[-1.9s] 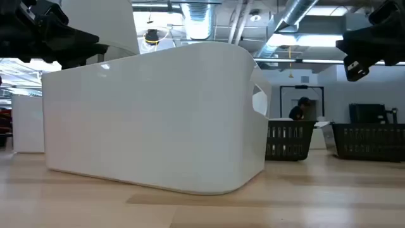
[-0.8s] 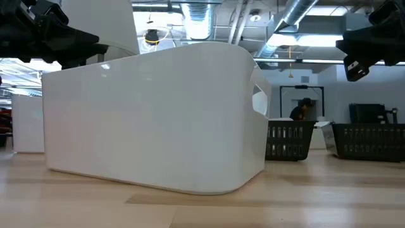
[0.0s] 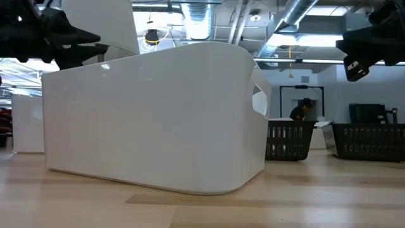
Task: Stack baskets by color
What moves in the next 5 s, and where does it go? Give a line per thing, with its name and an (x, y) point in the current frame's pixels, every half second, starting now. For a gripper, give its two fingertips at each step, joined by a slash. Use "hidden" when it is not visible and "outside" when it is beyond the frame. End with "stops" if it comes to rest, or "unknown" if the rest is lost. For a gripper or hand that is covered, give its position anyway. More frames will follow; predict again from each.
robot's left gripper: (103, 50)/(99, 41) (108, 50)/(107, 40) (100, 1)/outside outside outside (152, 48)/(168, 39) (152, 103)/(154, 104) (160, 119)/(154, 121) (157, 127)/(149, 130) (153, 132)/(150, 133) (167, 116)/(167, 116)
robot's right gripper: (346, 37)/(337, 45) (343, 39)/(334, 46) (337, 8)/(330, 19) outside outside/(323, 16) (327, 1)/(321, 22) stops

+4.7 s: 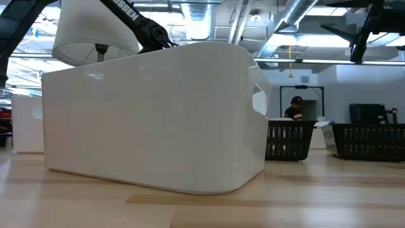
black slotted basket: hidden hidden (238, 34) (255, 54) (271, 75) (278, 92) (286, 108) (289, 119) (290, 137) stops
robot's left gripper: (152, 131)/(152, 131) (184, 93)/(184, 94) (219, 38)/(219, 38) (227, 49)/(227, 49) (238, 84)/(238, 84) (243, 89)/(243, 89) (245, 111)/(245, 111) (245, 111)/(242, 112) (263, 87)/(242, 96) (207, 46)/(206, 41) (160, 20)/(166, 10)

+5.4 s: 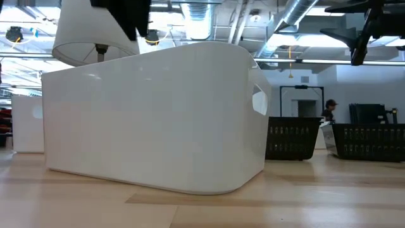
robot's left gripper: (135, 43)/(144, 40) (24, 58)/(35, 52) outside outside outside outside (168, 35)/(168, 35) (174, 64)/(174, 64) (201, 91)/(201, 91) (198, 114)/(198, 114) (195, 118)/(195, 118)

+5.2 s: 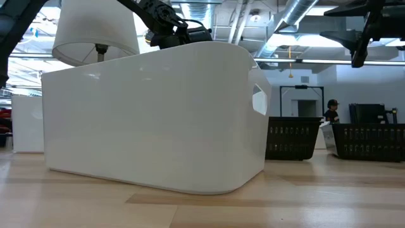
robot's left gripper: (195, 117)/(195, 117) (192, 119)/(199, 116) (204, 103)/(211, 100) (196, 120)/(201, 120) (184, 128)/(195, 127) (164, 128)/(173, 129) (186, 88)/(196, 84) (203, 9)/outside outside outside outside
robot's right gripper: (324, 12)/(319, 33) (324, 12)/(319, 33) (324, 12)/(319, 33) (324, 12)/(319, 32) (325, 11)/(319, 32) (325, 11)/(319, 32) (332, 35)/(327, 58) outside outside outside outside

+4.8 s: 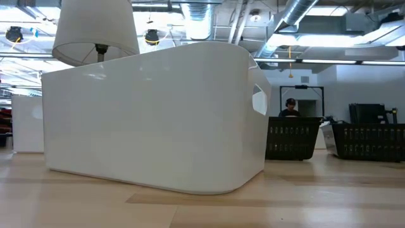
orange slotted basket: hidden hidden hidden hidden (316, 17) (232, 54) hidden hidden hidden hidden hidden
robot's left gripper: outside outside outside outside outside outside (160, 11)/(172, 3) (163, 27)/(173, 20) (190, 54)/(196, 48) (205, 97)/(208, 95) (211, 102)/(214, 101)
robot's right gripper: outside outside outside outside (279, 23)/(279, 23) (235, 79)/(235, 79) (225, 118)/(227, 119) (215, 107)/(223, 112) (256, 44)/(262, 52) outside/(286, 2) outside/(278, 2)

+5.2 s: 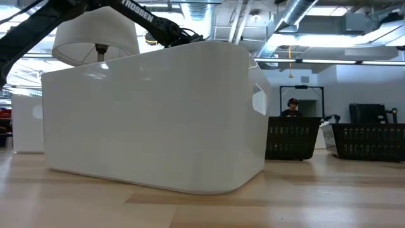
orange slotted basket: hidden hidden hidden hidden hidden hidden hidden hidden hidden (171, 52) (175, 39)
robot's left gripper: (211, 102)/(214, 101) (198, 109)/(204, 107) (204, 106)/(208, 105) (200, 117)/(204, 117) (199, 119)/(203, 120) (189, 130)/(193, 130) (194, 125)/(194, 125) (203, 79)/(203, 79) (192, 68)/(192, 68) (187, 51)/(187, 51) (193, 42)/(193, 42)

